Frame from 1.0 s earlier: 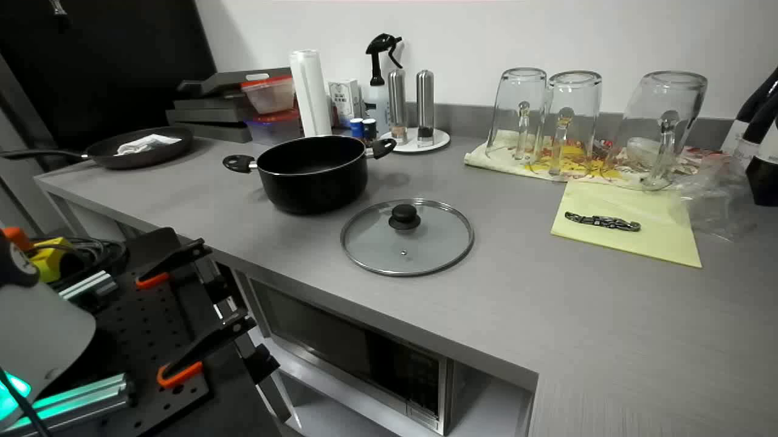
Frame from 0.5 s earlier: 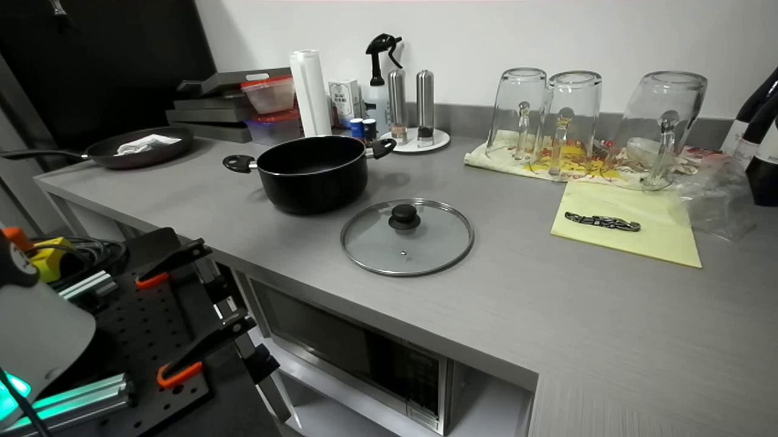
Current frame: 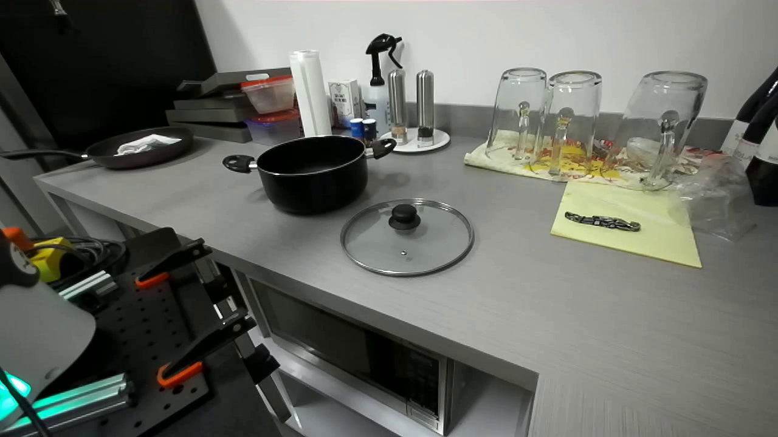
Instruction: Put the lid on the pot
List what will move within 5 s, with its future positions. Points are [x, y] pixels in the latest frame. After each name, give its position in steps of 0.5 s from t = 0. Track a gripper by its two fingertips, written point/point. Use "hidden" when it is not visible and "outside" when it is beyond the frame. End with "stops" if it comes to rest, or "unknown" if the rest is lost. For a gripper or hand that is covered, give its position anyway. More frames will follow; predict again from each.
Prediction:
glass lid with black knob: [407, 235] [407, 235] [407, 235] [407, 235] [407, 235] [407, 235] [408, 236] [409, 224] [411, 198] [396, 144] [351, 113]
gripper: outside [341, 61]/[313, 53] [372, 140]/[347, 125] [388, 180]/[364, 163] [409, 205]/[385, 186] [421, 221]/[397, 202] [418, 224]/[402, 211] [416, 223]/[403, 212] [419, 185]/[406, 176] [405, 122]/[390, 119] [361, 93]/[346, 93]

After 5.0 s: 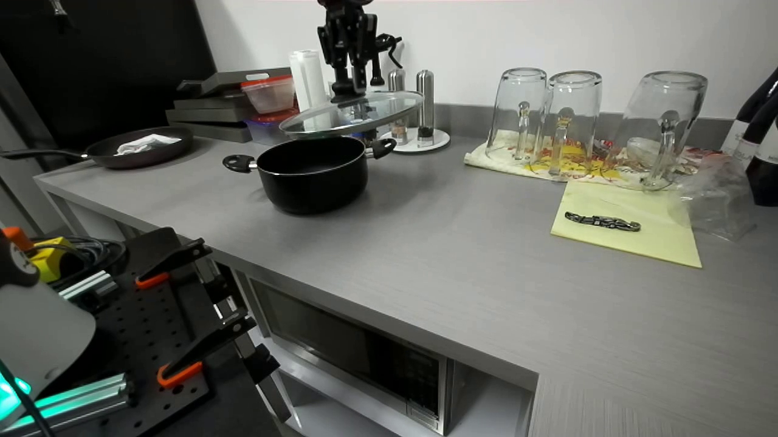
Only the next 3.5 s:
glass lid with black knob: [351, 113] [321, 121] [311, 134] [310, 140] [311, 144] stops
gripper: [361, 93]/[346, 93] [330, 100]/[315, 101] [320, 116]/[304, 117] [321, 127]/[305, 127] [321, 131]/[306, 131] stops

